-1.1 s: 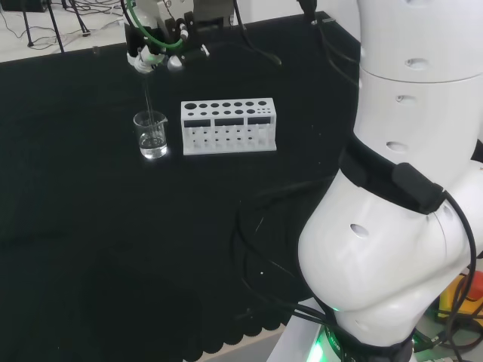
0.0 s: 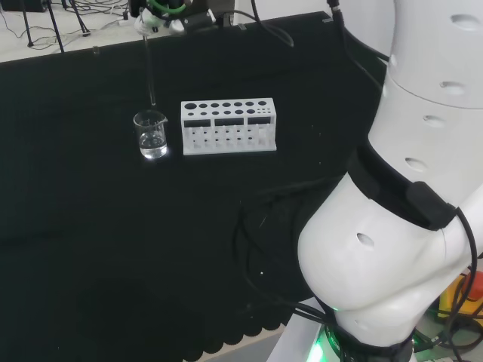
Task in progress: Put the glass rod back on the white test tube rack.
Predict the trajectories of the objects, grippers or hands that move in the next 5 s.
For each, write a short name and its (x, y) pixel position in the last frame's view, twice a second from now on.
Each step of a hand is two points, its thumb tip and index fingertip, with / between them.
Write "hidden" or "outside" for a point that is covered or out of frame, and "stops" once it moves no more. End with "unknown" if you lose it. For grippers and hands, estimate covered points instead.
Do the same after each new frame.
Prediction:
clear glass rod: (149, 63) (179, 58) (211, 57) (233, 61) (221, 63) (219, 65) (217, 68) (217, 69) (217, 72) (213, 73) (215, 90)
robot hand with white fingertips: (146, 32)/(140, 26) (176, 26)/(169, 20) (211, 26)/(203, 20) (233, 32)/(226, 25) (221, 32)/(214, 26) (219, 35)/(211, 28) (217, 38)/(209, 31) (216, 41)/(208, 33) (217, 43)/(210, 35) (212, 44)/(204, 36) (214, 63)/(206, 56)

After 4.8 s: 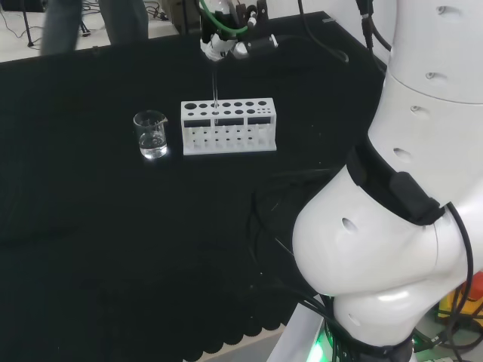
clear glass rod: (215, 85) (214, 98) (213, 97) (214, 98) (215, 99) stops
robot hand with white fingertips: (214, 57)/(207, 50) (214, 72)/(206, 65) (210, 69)/(202, 62) (212, 69)/(205, 63) (215, 70)/(208, 63) (217, 70)/(211, 64) (218, 72)/(209, 65) (222, 75)/(210, 67) (222, 74)/(208, 64) (224, 67)/(209, 56) (226, 57)/(211, 44)

